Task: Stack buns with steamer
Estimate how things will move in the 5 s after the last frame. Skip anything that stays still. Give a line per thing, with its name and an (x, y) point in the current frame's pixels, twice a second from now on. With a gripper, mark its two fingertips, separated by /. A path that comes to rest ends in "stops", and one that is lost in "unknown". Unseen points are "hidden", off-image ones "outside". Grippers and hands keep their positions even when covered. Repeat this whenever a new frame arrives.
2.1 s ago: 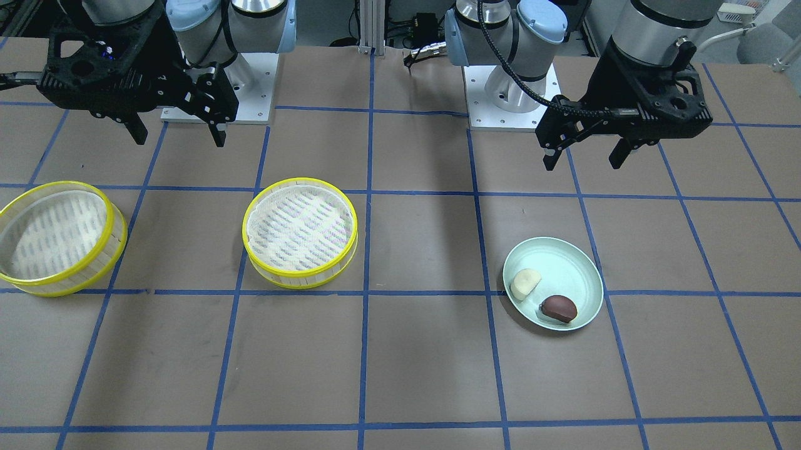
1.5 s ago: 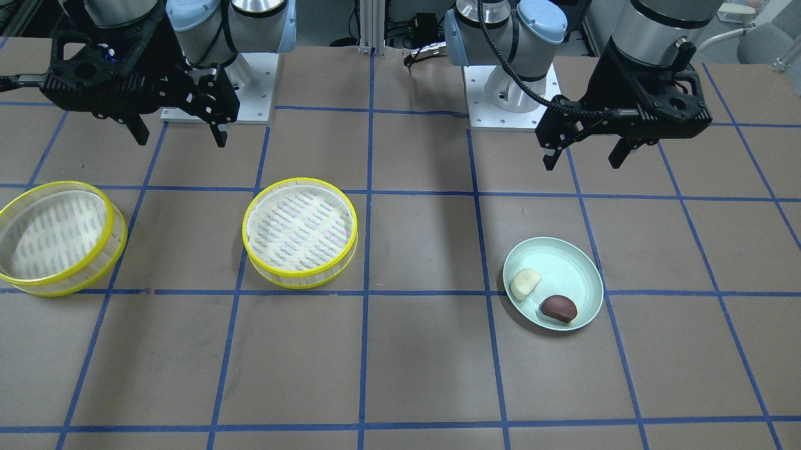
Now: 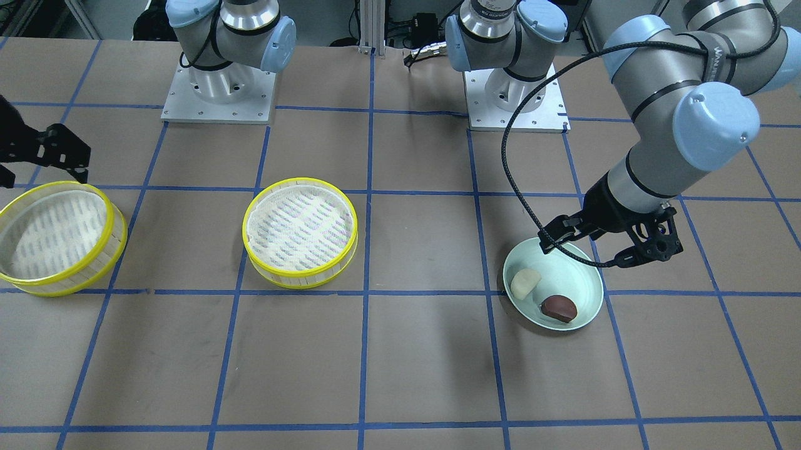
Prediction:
yellow-rimmed steamer tray: (59, 238) (59, 238) (59, 238) (59, 238) (59, 237) (59, 234) (66, 225) (105, 220) (143, 215) (182, 210) (193, 215)
white bun: (526, 284) (526, 284) (526, 284) (526, 284) (529, 282) (538, 278) (531, 269) (466, 250) (401, 231) (337, 213) (329, 215)
robot's left gripper: (588, 236)/(545, 248) (561, 252)/(524, 270) (550, 263)/(515, 281) (547, 270)/(513, 288) (540, 274)/(515, 287) (538, 281)/(532, 284) (537, 275)/(531, 278) (457, 259)/(452, 261) (376, 236)/(371, 237) (347, 220)/(343, 221) (338, 219)/(332, 220)
robot's right gripper: (84, 180)/(17, 184) (22, 219)/outside (1, 243)/outside (10, 251)/outside (7, 258)/outside outside outside (43, 219)/(38, 221) (90, 217)/(85, 218) (124, 219)/(119, 220) (142, 222)/(137, 223)

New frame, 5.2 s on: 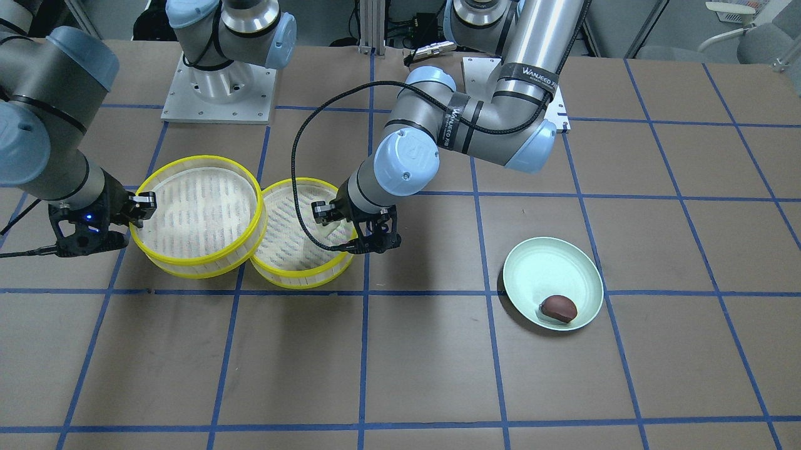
yellow-rimmed steamer tray: (198, 216) (214, 219) (229, 221) (257, 222) (297, 222) stops
white bun: (325, 216) (316, 232) (308, 248) (303, 256) hidden hidden hidden hidden hidden hidden hidden
robot's left gripper: (344, 219)/(325, 221) (356, 216)/(313, 223) (375, 226)/(330, 233) (474, 255)/(424, 263) (577, 259)/(525, 268) (594, 281)/(542, 282) (592, 304)/(544, 296) (586, 320)/(542, 308) (577, 323)/(538, 311) (582, 315)/(544, 304) (570, 309)/(544, 302)
robot's right gripper: (142, 223)/(137, 223) (148, 227)/(144, 228) (161, 229)/(156, 230) (203, 227)/(199, 228) (244, 225)/(239, 226) (245, 226)/(241, 227) (236, 226)/(232, 227) (241, 228)/(237, 229) (244, 228)/(240, 228) (249, 228)/(229, 230) (243, 198)/(183, 203)

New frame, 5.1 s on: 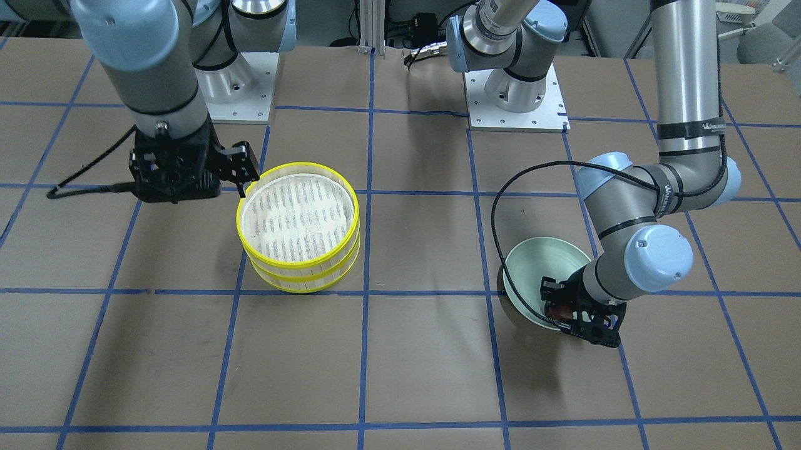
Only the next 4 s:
brown bun: (558, 307) (559, 300) (513, 279) (436, 248) (358, 218) (333, 211) (327, 211) stops
robot's left gripper: (568, 309)/(547, 303) (570, 304)/(561, 303) (504, 274)/(496, 276) (403, 236)/(396, 237) (346, 212)/(340, 213) (335, 199)/(325, 201) (366, 199)/(322, 209) (463, 225)/(411, 232) (569, 240)/(511, 242)
robot's right gripper: (240, 190)/(178, 195) (227, 147)/(156, 147) stops

